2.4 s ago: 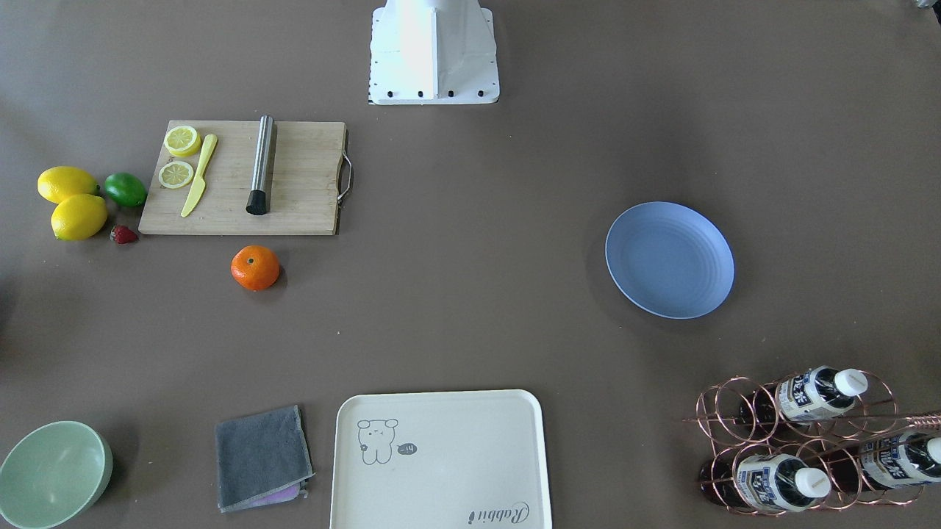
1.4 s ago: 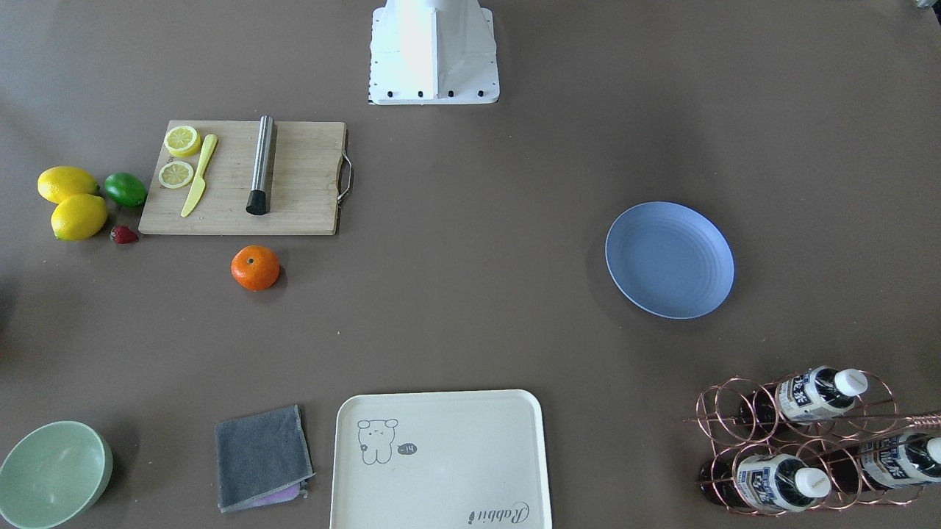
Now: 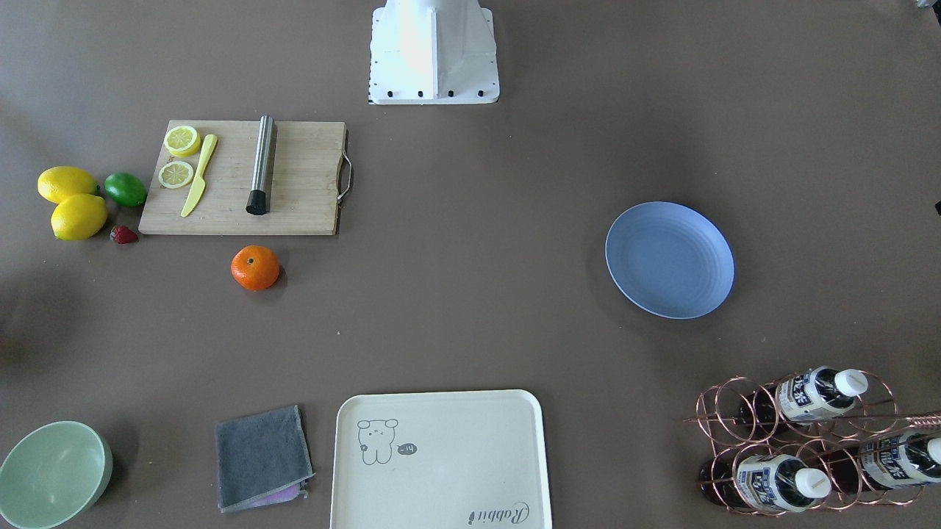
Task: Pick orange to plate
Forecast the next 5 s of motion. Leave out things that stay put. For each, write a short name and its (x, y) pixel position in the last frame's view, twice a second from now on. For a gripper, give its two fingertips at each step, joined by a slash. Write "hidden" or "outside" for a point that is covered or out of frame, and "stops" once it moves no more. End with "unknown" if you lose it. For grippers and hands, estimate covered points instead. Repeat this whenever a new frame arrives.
blue plate: (669, 260) (669, 260) (669, 260) (669, 260) (667, 260) (666, 259) (637, 260) (547, 265) (499, 266) (451, 268) (431, 269)
robot's left gripper: outside/(926, 217) (862, 249)/(815, 233) (771, 249)/(731, 235) (751, 252)/(714, 240) (736, 255)/(709, 247) (725, 260)/(708, 254) (703, 261)/(701, 260) (593, 269)/(591, 268) (494, 263)/(492, 263) (504, 266)/(489, 264) (632, 269)/(585, 260)
robot's right gripper: outside outside outside outside outside outside outside outside outside outside (118, 266)/(52, 273)

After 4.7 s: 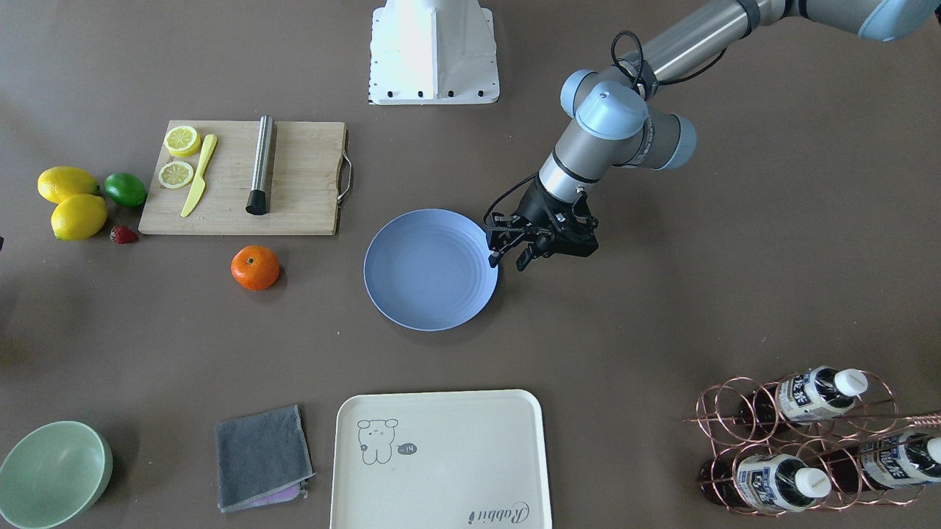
orange: (256, 267) (256, 267) (256, 267) (256, 267) (256, 267) (262, 267) (309, 268) (366, 264) (423, 260) stops
robot's left gripper: (536, 269)/(506, 264) (724, 267)/(676, 254) (914, 247)/(859, 227) outside/(930, 199) stops
robot's right gripper: (23, 250)/outside (192, 269)/(129, 273) (261, 265)/(203, 268) (273, 263)/(218, 266) (278, 273)/(226, 277) (293, 270)/(249, 271) (350, 270)/(305, 268) (424, 281)/(381, 271) (445, 271)/(404, 262) stops

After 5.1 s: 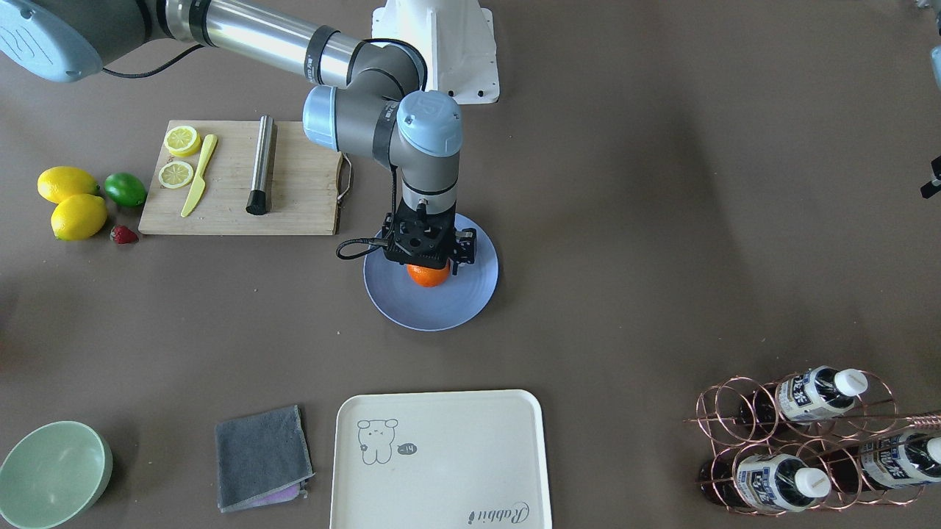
robot's left gripper: outside/(930, 195) outside/(929, 195) outside/(927, 194) outside outside stops
robot's right gripper: (451, 274)/(408, 265) (440, 275)/(385, 267) (234, 286)/(166, 284) outside outside outside outside stops

